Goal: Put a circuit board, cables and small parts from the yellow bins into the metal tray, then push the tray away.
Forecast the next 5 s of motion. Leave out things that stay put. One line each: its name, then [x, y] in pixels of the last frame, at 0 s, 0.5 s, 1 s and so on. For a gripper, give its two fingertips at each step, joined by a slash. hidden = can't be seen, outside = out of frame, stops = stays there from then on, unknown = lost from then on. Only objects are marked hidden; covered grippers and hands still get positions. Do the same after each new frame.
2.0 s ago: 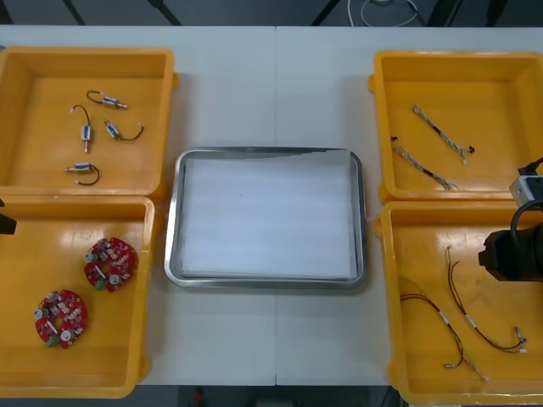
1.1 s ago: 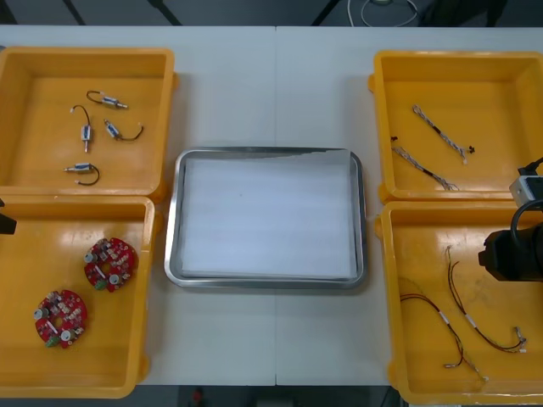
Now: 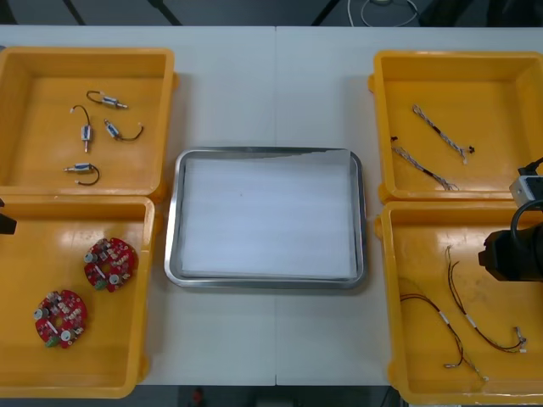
robot's left gripper: [14, 228]/outside [14, 228]/outside [14, 228]/outside [20, 232]/outside [26, 228]/outside [30, 264]/outside [27, 286]/outside [42, 298]/[13, 302] [50, 301]/[22, 306] [56, 307]/[29, 311] [58, 309]/[31, 312]
robot's right gripper: [481, 260]/[513, 261] [481, 260]/[513, 261] [481, 260]/[513, 261] [480, 258]/[513, 259] [476, 277]/[508, 277] [486, 309]/[519, 309] [481, 317]/[511, 315] [465, 324]/[493, 322] [463, 331]/[490, 324] [456, 334]/[483, 327] [458, 331]/[484, 324]

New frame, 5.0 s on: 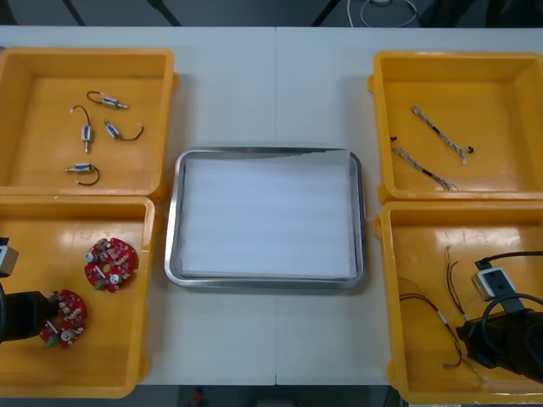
round red circuit board: [61, 319] [61, 319] [61, 318] [56, 318] [37, 315] [31, 281] [76, 230] [129, 224] [180, 232] [206, 239] [211, 244]
red, black and yellow cable: [476, 315] [480, 319] [494, 314] [514, 296] [507, 265] [469, 252] [477, 247] stops
robot's left gripper: [57, 308]/[30, 312] [56, 311]/[29, 315] [48, 311]/[40, 312] [48, 313]/[40, 314] [22, 308]/[13, 309] [19, 270]/[10, 271] [63, 223]/[54, 224] [117, 215]/[108, 215] [170, 222]/[161, 220] [198, 229]/[190, 228] [200, 236]/[191, 235]
robot's right gripper: [458, 331]/[483, 324] [468, 330]/[469, 330] [493, 337]/[494, 337] [515, 315]/[516, 315] [513, 276]/[513, 275] [470, 264]/[470, 263] [476, 257]/[476, 256] stops

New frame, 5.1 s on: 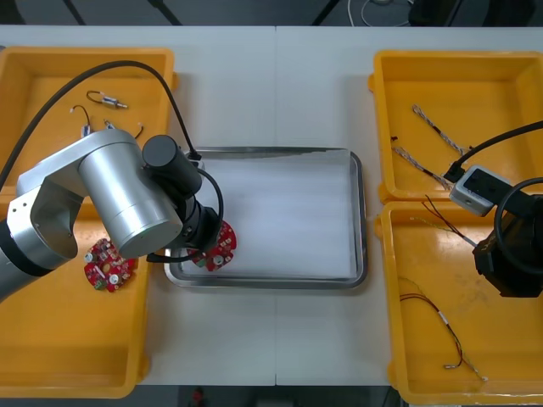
red, black and yellow cable: [478, 244] [474, 238] [438, 227] [373, 220] [330, 224] [309, 236] [304, 244] [300, 248] stops
robot's left gripper: [204, 236]/[188, 234] [214, 233]/[187, 235] [201, 215]/[171, 217] [163, 166]/[131, 173] [117, 131]/[88, 145] [89, 131]/[65, 148] [68, 139]/[45, 156] [83, 149]/[62, 166] [91, 155]/[72, 172] [90, 161]/[71, 178] [90, 164]/[76, 176]
robot's right gripper: [477, 254]/[477, 253] [476, 249]/[476, 249] [441, 237]/[441, 237] [381, 228]/[381, 227] [331, 227]/[331, 227] [309, 242]/[309, 241] [310, 257]/[311, 246] [313, 264]/[316, 236] [328, 216]/[336, 186] [364, 179]/[380, 149] [416, 145]/[440, 123]

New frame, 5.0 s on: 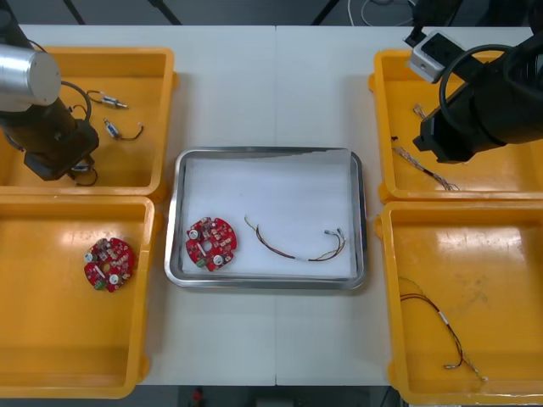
small solenoid with black lead: [82, 172] [81, 170] [84, 158] [105, 142] [140, 146] [167, 162] [194, 179] [198, 185] [196, 188] stops
twisted black and white cable: [443, 135] [443, 135] [443, 135] [443, 135] [443, 135] [443, 135] [443, 135] [448, 128] [454, 120] [457, 112] [430, 111]
robot's left gripper: [90, 164]/[76, 176] [88, 167]/[82, 173] [87, 157]/[80, 162] [111, 134]/[102, 139] [159, 143]/[149, 146] [202, 170]/[192, 171] [209, 178]/[201, 179] [213, 183]/[198, 186] [219, 182]/[193, 186] [214, 168]/[186, 173] [164, 138]/[132, 142]
robot's right gripper: [416, 145]/[440, 123] [444, 140]/[470, 127] [461, 130]/[487, 120] [458, 114]/[482, 104] [450, 120]/[473, 112] [435, 135]/[456, 128] [435, 137]/[451, 133] [442, 136]/[442, 135] [444, 132]/[444, 132] [461, 111]/[461, 111] [431, 112]/[431, 112]

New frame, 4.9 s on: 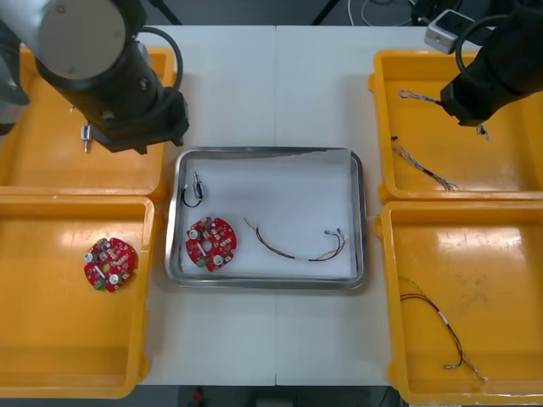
twisted black and white cable: [447, 108] [362, 126] [313, 158] [301, 190] [301, 198] stops
small solenoid with black lead: [85, 130] [85, 130] [85, 130] [85, 130] [85, 130] [85, 130] [87, 131] [88, 131] [89, 125] [115, 124] [179, 152]
robot's left gripper: [177, 143]/[146, 150] [119, 121]/[88, 122] [102, 112]/[74, 110] [91, 116]/[65, 116] [90, 121]/[65, 122] [102, 132]/[77, 133] [105, 132]/[87, 132] [98, 140]/[89, 140] [98, 130]/[89, 129] [129, 124]/[119, 124] [190, 151]/[180, 152]
robot's right gripper: [445, 111]/[445, 111] [368, 130]/[368, 130] [309, 158]/[309, 158] [304, 191]/[304, 190] [303, 206]/[306, 190] [309, 213]/[313, 187] [337, 184]/[354, 160] [374, 178]/[402, 165] [443, 183]/[474, 180] [493, 206]/[527, 208] [495, 238]/[529, 241]

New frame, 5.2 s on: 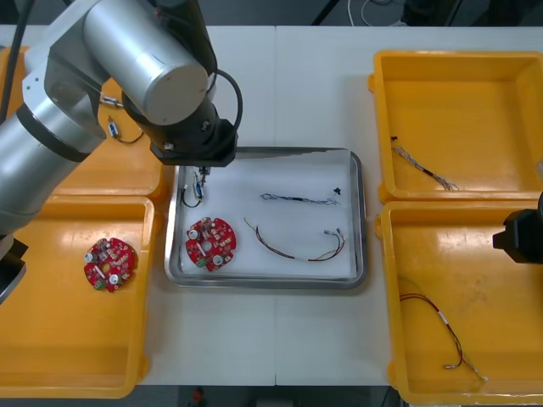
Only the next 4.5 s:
small solenoid with black lead: [204, 164] [215, 175] [218, 181] stops
robot's left gripper: [215, 165]/[205, 165] [226, 180]/[217, 180] [236, 182]/[211, 182] [234, 182]/[208, 182] [225, 158]/[195, 159] [161, 143]/[130, 149] [84, 164]/[53, 166] [43, 199]/[11, 200] [19, 220]/outside [17, 221]/outside
robot's right gripper: [494, 243]/[528, 246] [490, 250]/[523, 253] [489, 250]/[521, 253] [488, 250]/[521, 253] [477, 245]/[507, 244] [409, 241]/[435, 228] [335, 258]/[354, 233] [289, 283]/[299, 253] [266, 305]/[271, 275] [262, 303]/[267, 274]

